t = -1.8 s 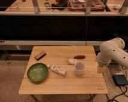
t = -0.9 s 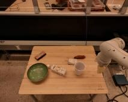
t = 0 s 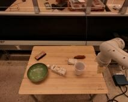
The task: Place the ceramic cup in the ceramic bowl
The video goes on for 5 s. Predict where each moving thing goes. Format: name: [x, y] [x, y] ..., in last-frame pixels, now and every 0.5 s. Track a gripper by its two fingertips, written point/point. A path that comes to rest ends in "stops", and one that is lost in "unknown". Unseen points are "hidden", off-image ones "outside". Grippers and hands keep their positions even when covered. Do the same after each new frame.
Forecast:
robot's right gripper: [98, 72]/[95, 61] [100, 69]/[93, 58] [101, 67]/[90, 60] [101, 67]/[89, 60] [97, 65]/[85, 60] [95, 64]/[83, 59] [91, 63]/[79, 60] [89, 64]/[78, 61] [92, 64]/[81, 62] [91, 66]/[80, 65] [90, 67]/[79, 66]

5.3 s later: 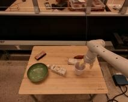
white cup: [80, 68] [80, 68] [80, 68] [80, 67] [80, 64] [79, 61] [71, 59] [53, 59] [44, 61] [39, 62] [37, 63]
robot's right gripper: [90, 68]/[79, 67] [88, 69]/[78, 68] [87, 70]/[77, 68] [86, 69]/[78, 68] [83, 67]/[81, 67] [83, 64]/[82, 63] [77, 61]/[76, 61] [60, 60]/[59, 60] [47, 63]/[46, 63] [47, 63]/[46, 63] [41, 64]/[40, 64]

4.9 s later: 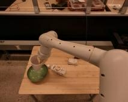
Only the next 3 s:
white cup: [37, 63] [35, 66] [34, 68] [34, 70] [34, 70] [34, 70] [35, 71]
robot's right gripper: [42, 64]/[41, 64] [42, 66]/[42, 66] [40, 69]/[39, 69] [38, 70]/[36, 71] [41, 68]/[33, 72] [43, 67]/[31, 72] [44, 67]/[32, 72]

